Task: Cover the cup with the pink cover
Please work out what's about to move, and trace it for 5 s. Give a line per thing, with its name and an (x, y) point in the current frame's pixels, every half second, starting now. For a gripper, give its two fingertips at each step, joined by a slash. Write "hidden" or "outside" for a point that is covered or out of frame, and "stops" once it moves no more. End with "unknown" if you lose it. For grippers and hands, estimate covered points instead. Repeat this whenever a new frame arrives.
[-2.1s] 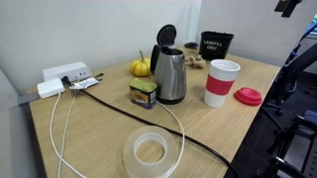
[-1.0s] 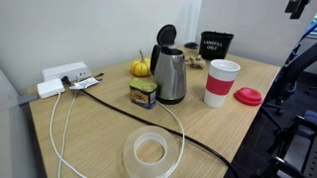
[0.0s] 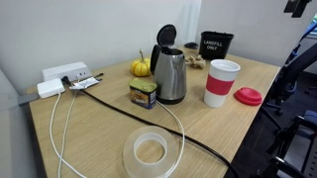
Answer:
gripper: (295, 17)/(289, 13) (296, 18)/(291, 14) (296, 18)/(290, 14) (297, 18)/(290, 14) (297, 18)/(290, 14) (297, 18)/(290, 14) (296, 19)/(288, 15) (286, 33)/(274, 31) (282, 55)/(266, 56) (275, 57)/(257, 57) (274, 60)/(256, 61)

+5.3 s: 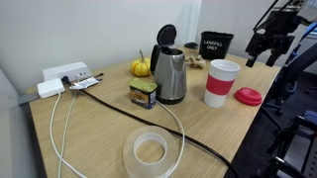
pink cup lid: (248, 96) (248, 96) (248, 96) (248, 96) (246, 96) (246, 96) (246, 96) (246, 96) (243, 93) (241, 89) (241, 90)
gripper: (268, 65)/(250, 66) (264, 76)/(246, 79) (265, 86)/(246, 89) (263, 90)/(245, 95) (262, 90)/(243, 94) (260, 88)/(241, 92) (259, 90)/(241, 93) (261, 93)/(242, 97) (257, 94)/(242, 97) (252, 95)/(244, 96) (257, 93)/(242, 95)

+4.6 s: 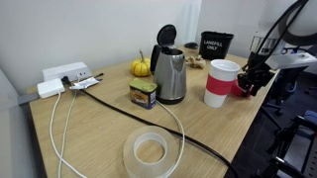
pink cup lid: (240, 89) (241, 90) (241, 90) (241, 90) (241, 90) (240, 88) (239, 88) (239, 86) (242, 78) (248, 60) (253, 35)
gripper: (252, 95)/(244, 96) (259, 92)/(242, 94) (259, 91)/(241, 93) (253, 86)/(236, 88) (252, 89)/(235, 92) (249, 86)/(233, 89) (248, 86)/(232, 89) (247, 85)/(232, 88) (250, 77)/(235, 80) (257, 59)/(241, 61) (266, 32)/(248, 33)

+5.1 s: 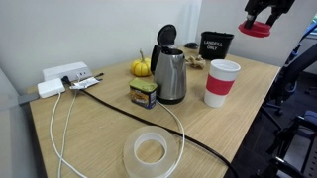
pink cup lid: (255, 29) (250, 29) (247, 37) (239, 45) (234, 51) (228, 57) (227, 59) (229, 60) (228, 60) stops
gripper: (266, 27)/(248, 28) (260, 24)/(243, 25) (258, 34)/(242, 37) (248, 43)/(234, 47) (241, 49)/(228, 54) (236, 54)/(223, 61) (232, 53)/(220, 62) (239, 55)/(226, 64) (237, 55)/(223, 62) (238, 56)/(223, 63) (237, 60)/(222, 66)

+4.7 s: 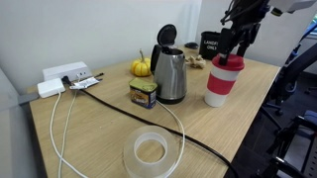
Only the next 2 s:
gripper: (237, 58)/(223, 64) (236, 60)/(221, 65) (237, 60)/(221, 65) (239, 53)/(222, 56) (251, 44)/(234, 47)

